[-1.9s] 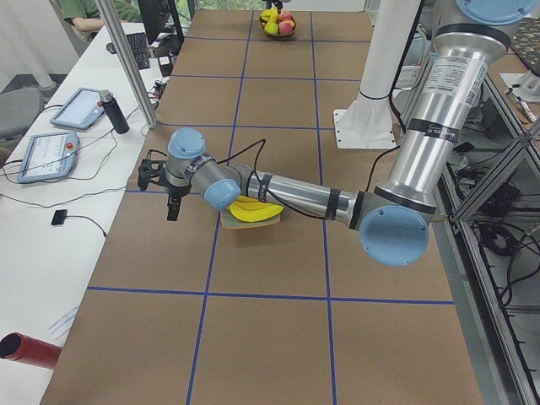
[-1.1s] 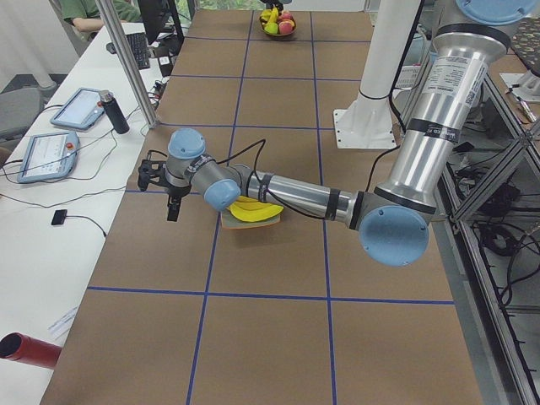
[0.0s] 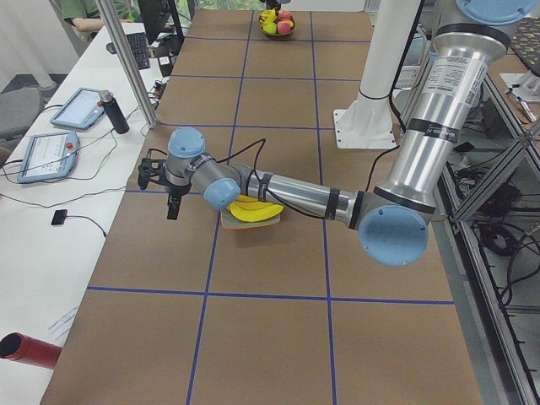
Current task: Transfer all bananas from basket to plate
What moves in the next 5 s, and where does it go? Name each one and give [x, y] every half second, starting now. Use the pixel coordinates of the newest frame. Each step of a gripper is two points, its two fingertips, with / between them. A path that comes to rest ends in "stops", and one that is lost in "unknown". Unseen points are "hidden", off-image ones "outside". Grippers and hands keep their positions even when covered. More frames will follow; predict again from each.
yellow banana: [268, 17] [264, 13] [258, 11] [246, 14] [235, 17] [233, 30] [232, 44] [236, 58] [241, 68] [245, 74] [245, 75]
robot's left gripper: [171, 217]/[174, 192] [171, 217]/[175, 192] [173, 218]/[176, 194] [174, 218]/[178, 194] [178, 209]/[181, 186] [192, 165]/[192, 143] [204, 127]/[203, 106] [223, 111]/[222, 90] [235, 98]/[234, 77] [238, 91]/[237, 69] [235, 89]/[234, 68]
robot's right gripper: [277, 15]/[274, 13] [274, 10]/[270, 7] outside outside [249, 9]/[248, 8] [238, 19]/[239, 19] [241, 33]/[241, 34] [249, 58]/[250, 58] [253, 71]/[254, 71] stops

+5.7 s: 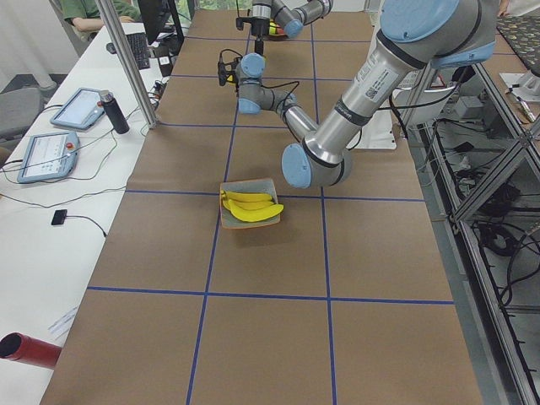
yellow banana: [246, 75] [247, 76] [247, 76] [247, 78] [248, 88] [248, 97] [246, 121] [243, 146] [243, 163] [246, 172] [249, 177]
robot's left gripper: [237, 91]/[235, 70] [237, 90]/[235, 72] [238, 88]/[236, 79] [239, 90]/[237, 81] [237, 93]/[236, 84] [238, 113]/[238, 103] [237, 136]/[238, 127] [232, 161]/[233, 151] [227, 173]/[229, 163] [230, 178]/[232, 169] [234, 184]/[237, 174]
robot's right gripper: [257, 69]/[258, 70] [257, 70]/[258, 71] [256, 70]/[257, 71] [255, 67]/[257, 68] [254, 64]/[256, 65] [245, 55]/[247, 56] [242, 53]/[242, 49] stops

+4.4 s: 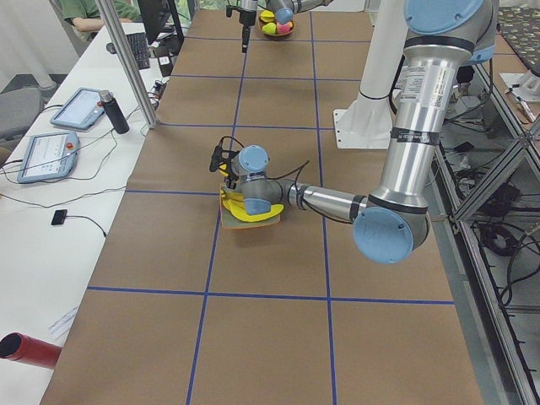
yellow banana: [246, 171] [249, 176] [249, 180] [250, 184] [250, 185] hidden hidden hidden [250, 185] stops
robot's left gripper: [229, 178]/[232, 169] [234, 183]/[237, 174] [235, 185]/[238, 175] [234, 189]/[241, 168] [228, 183]/[237, 163] [208, 196]/[219, 176] [182, 231]/[196, 211] [187, 272]/[202, 249] [204, 289]/[213, 261] [217, 297]/[223, 268] [224, 293]/[229, 263]
robot's right gripper: [244, 53]/[244, 48] [244, 53]/[244, 48] [244, 53]/[244, 48] [244, 53]/[244, 48] [244, 51]/[244, 46] [243, 38]/[243, 32] [246, 27]/[244, 18] [254, 17]/[253, 9] [262, 15]/[263, 8] [266, 14]/[269, 8] [269, 14]/[272, 9]

